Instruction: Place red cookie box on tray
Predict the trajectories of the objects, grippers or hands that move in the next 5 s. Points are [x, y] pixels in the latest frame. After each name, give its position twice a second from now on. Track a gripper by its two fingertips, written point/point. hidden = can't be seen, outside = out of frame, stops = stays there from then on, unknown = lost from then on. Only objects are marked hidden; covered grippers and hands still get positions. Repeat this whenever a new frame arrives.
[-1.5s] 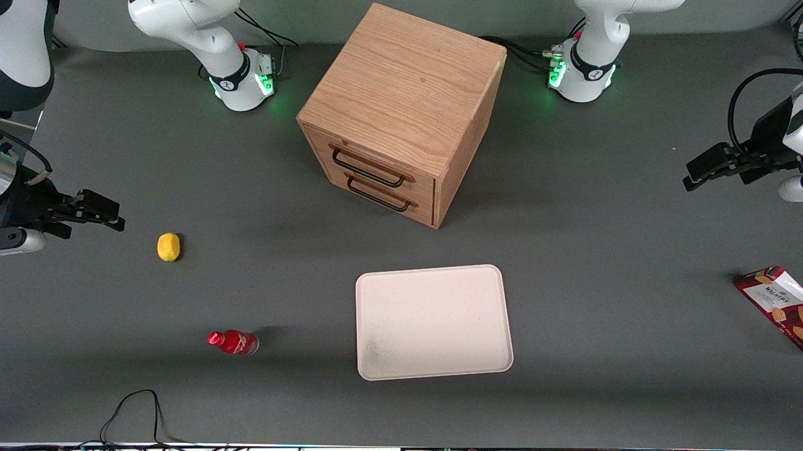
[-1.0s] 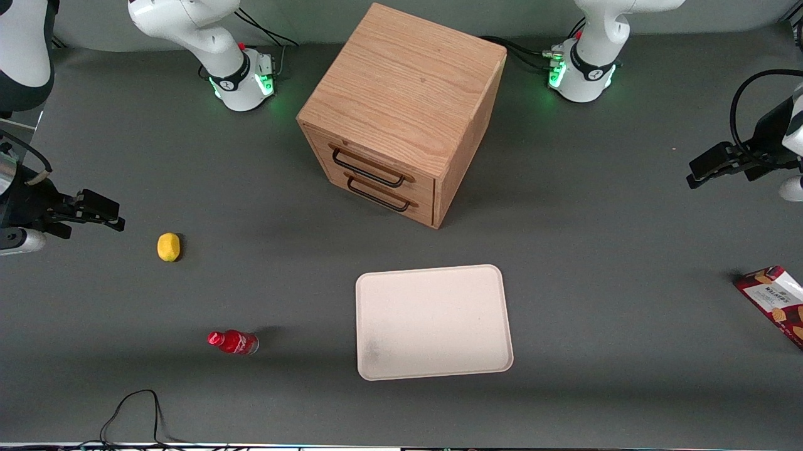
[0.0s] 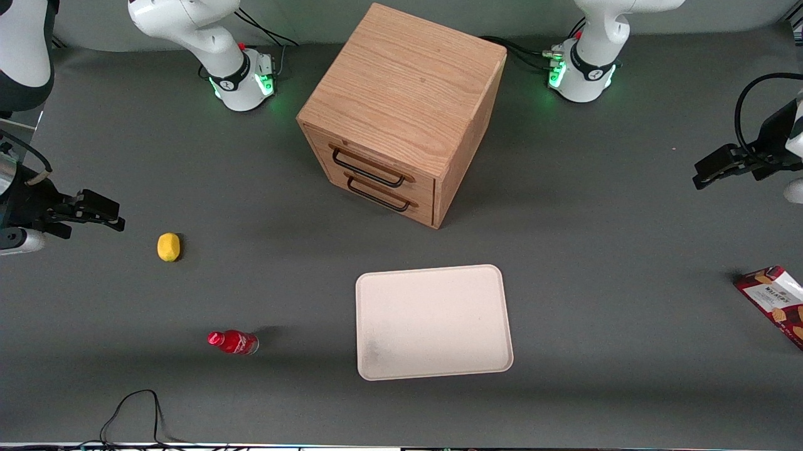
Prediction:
gripper: [697, 184]/[752, 176] [711, 197]/[764, 187] outside outside outside outside [802, 322]/outside [793, 323]/outside [793, 312]/[794, 310] outside outside

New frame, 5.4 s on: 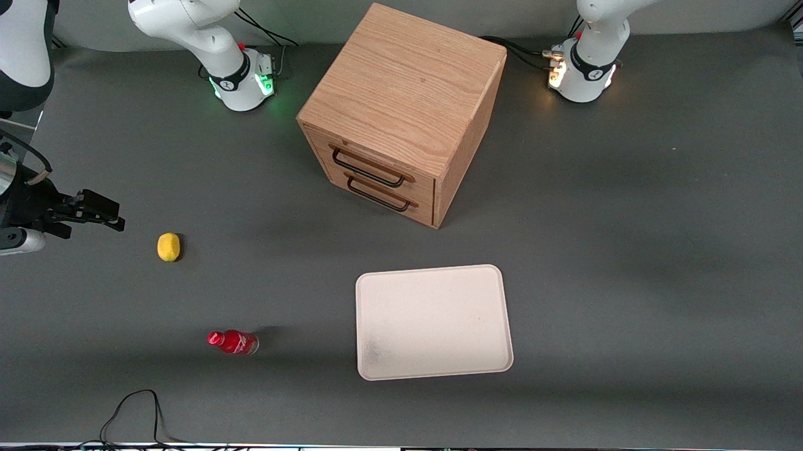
red cookie box: hidden [736, 268] [586, 251] [523, 259] [495, 307] [490, 316] stops
gripper: outside [731, 271]/[733, 270] [579, 252]/[581, 252] [518, 256]/[520, 256] [495, 302]/[497, 301] [488, 316]/[490, 315] [488, 320]/[492, 319] [479, 322]/[510, 317] [498, 293]/[541, 284] [531, 246]/[582, 234] [636, 248]/[695, 238]

